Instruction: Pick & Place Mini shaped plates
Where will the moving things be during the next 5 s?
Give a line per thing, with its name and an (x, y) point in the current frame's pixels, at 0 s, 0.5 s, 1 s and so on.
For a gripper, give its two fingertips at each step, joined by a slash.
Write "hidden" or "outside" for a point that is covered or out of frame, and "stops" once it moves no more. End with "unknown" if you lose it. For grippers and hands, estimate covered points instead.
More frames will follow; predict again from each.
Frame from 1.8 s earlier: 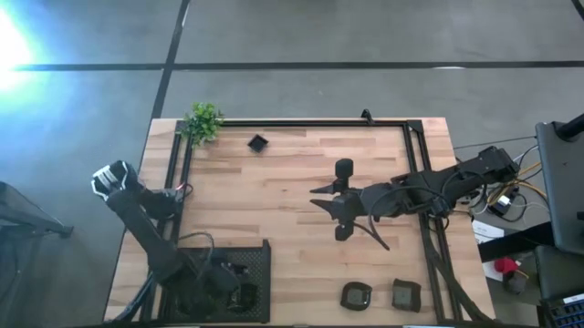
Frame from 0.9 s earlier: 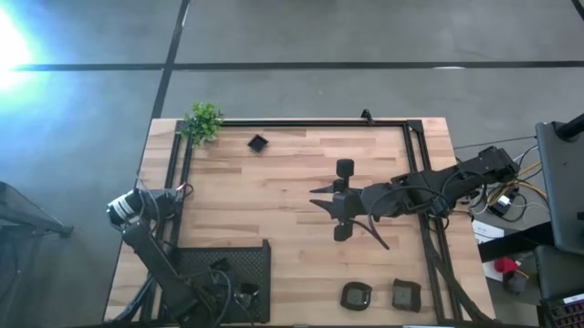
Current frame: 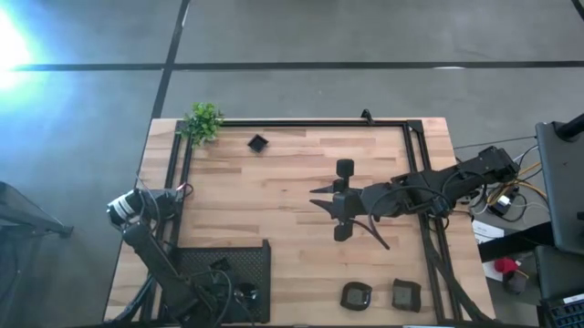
robot's left gripper: (238, 307)/(238, 309) (235, 305)/(234, 310) (238, 273)/(238, 278) (246, 228)/(247, 233) (237, 179)/(240, 183) (237, 159)/(240, 161) (239, 145)/(242, 147) (244, 141)/(247, 143) stops

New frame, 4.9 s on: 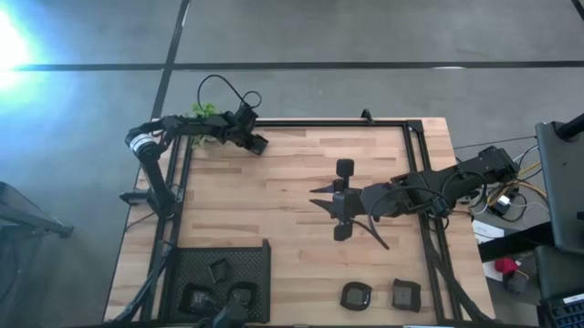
small black square dish: (258, 143) (255, 143) (249, 152) (237, 176) (232, 207) (227, 237) (222, 268) stops
robot's left gripper: (248, 141)/(251, 143) (249, 142)/(249, 142) (243, 142)/(243, 142) (231, 170)/(231, 170) (222, 197)/(222, 197) (213, 231)/(213, 231) (215, 260)/(215, 260) stops

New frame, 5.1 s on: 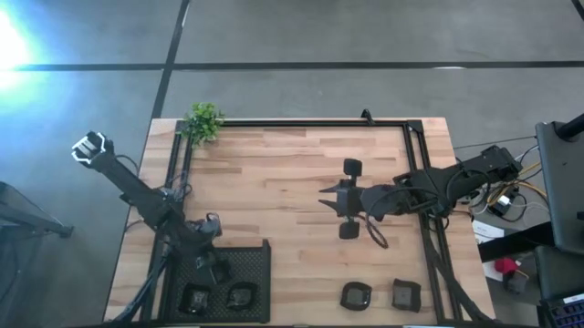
black rounded mini plate: (356, 296) (356, 296) (356, 296) (356, 296) (354, 295) (355, 295) (351, 284) (333, 248) (307, 206) (291, 179) (289, 175)
robot's left gripper: (218, 257)/(219, 260) (236, 213)/(237, 218) (244, 211)/(245, 216) (244, 211)/(245, 216) (244, 211)/(245, 216) (244, 211)/(245, 216) (244, 211)/(245, 216) (244, 211)/(245, 216) (247, 201)/(249, 206) (258, 182)/(260, 186) (277, 179)/(280, 183)
robot's right gripper: (319, 200)/(319, 193) (347, 229)/(347, 223) (360, 255)/(358, 249) (354, 275)/(352, 270) (360, 286)/(359, 281) (361, 288)/(360, 283) (353, 282)/(353, 282) (339, 235)/(339, 235) (312, 186)/(312, 186) (298, 168)/(298, 168) (297, 165)/(297, 165)

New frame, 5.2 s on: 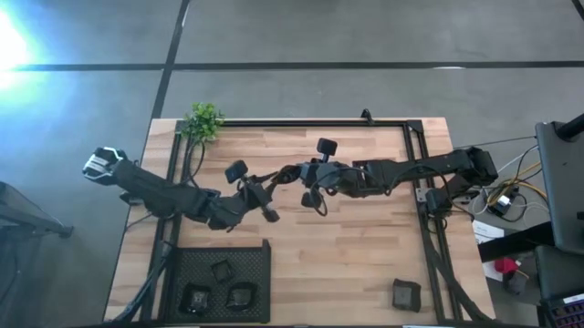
black rounded mini plate: (288, 174) (287, 173) (287, 173) (287, 173) (286, 173) (286, 175) (286, 175) (280, 180) (256, 189) (238, 220) (234, 229)
robot's left gripper: (277, 173)/(280, 177) (276, 172)/(279, 176) (276, 171)/(278, 174) (276, 171)/(276, 171) (276, 170)/(276, 170) (277, 171)/(277, 171) (276, 171)/(276, 171) (271, 174)/(271, 174) (247, 180)/(247, 180) (231, 210)/(231, 210) (227, 217)/(227, 217)
robot's right gripper: (297, 165)/(297, 165) (296, 164)/(296, 164) (295, 164)/(295, 164) (295, 164)/(295, 164) (295, 164)/(295, 164) (294, 167)/(296, 162) (294, 177)/(296, 167) (290, 179)/(293, 167) (291, 192)/(293, 180) stops

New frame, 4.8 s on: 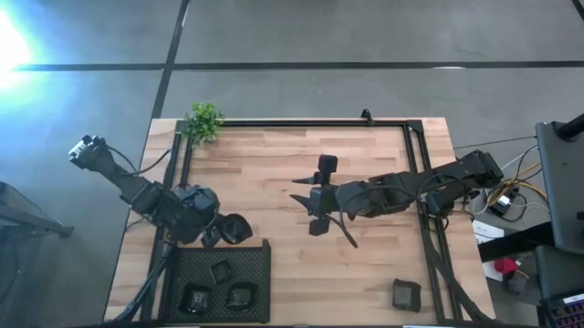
black rounded mini plate: (235, 229) (234, 231) (235, 261) (240, 283) (243, 293) stops
robot's left gripper: (226, 218)/(226, 218) (224, 221)/(224, 221) (224, 252)/(224, 252) (226, 275)/(226, 275) (228, 292)/(228, 292) (230, 288)/(230, 288) (231, 288)/(231, 288) (226, 294)/(227, 294) (227, 289)/(228, 290) (236, 254)/(237, 257) (232, 216)/(233, 218)
robot's right gripper: (292, 194)/(293, 181) (292, 193)/(293, 181) (292, 193)/(294, 181) (293, 192)/(295, 180) (293, 191)/(295, 179) (293, 190)/(295, 178) (293, 190)/(295, 178) (293, 190)/(295, 178) (293, 190)/(295, 178) (305, 193)/(307, 181) (328, 219)/(328, 208)

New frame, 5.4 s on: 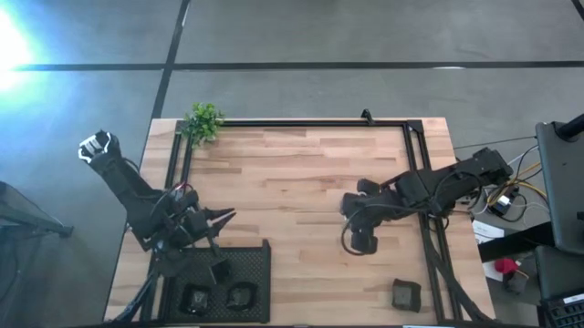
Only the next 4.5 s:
black square mini plate: (406, 295) (406, 295) (406, 295) (406, 295) (406, 295) (406, 295) (398, 295) (376, 276) (340, 230) (316, 187)
robot's left gripper: (234, 210)/(235, 212) (233, 209)/(234, 211) (233, 209)/(235, 211) (233, 208)/(234, 211) (233, 209)/(235, 211) (233, 209)/(235, 211) (233, 209)/(235, 211) (233, 209)/(235, 211) (234, 207)/(236, 209) (235, 190)/(237, 192)
robot's right gripper: (348, 227)/(349, 217) (375, 255)/(373, 244) (401, 269)/(402, 259) (407, 286)/(408, 278) (405, 286)/(405, 278) (404, 285)/(404, 280) (399, 285)/(399, 284) (382, 266)/(382, 266) (344, 220)/(344, 220) (322, 177)/(322, 177)

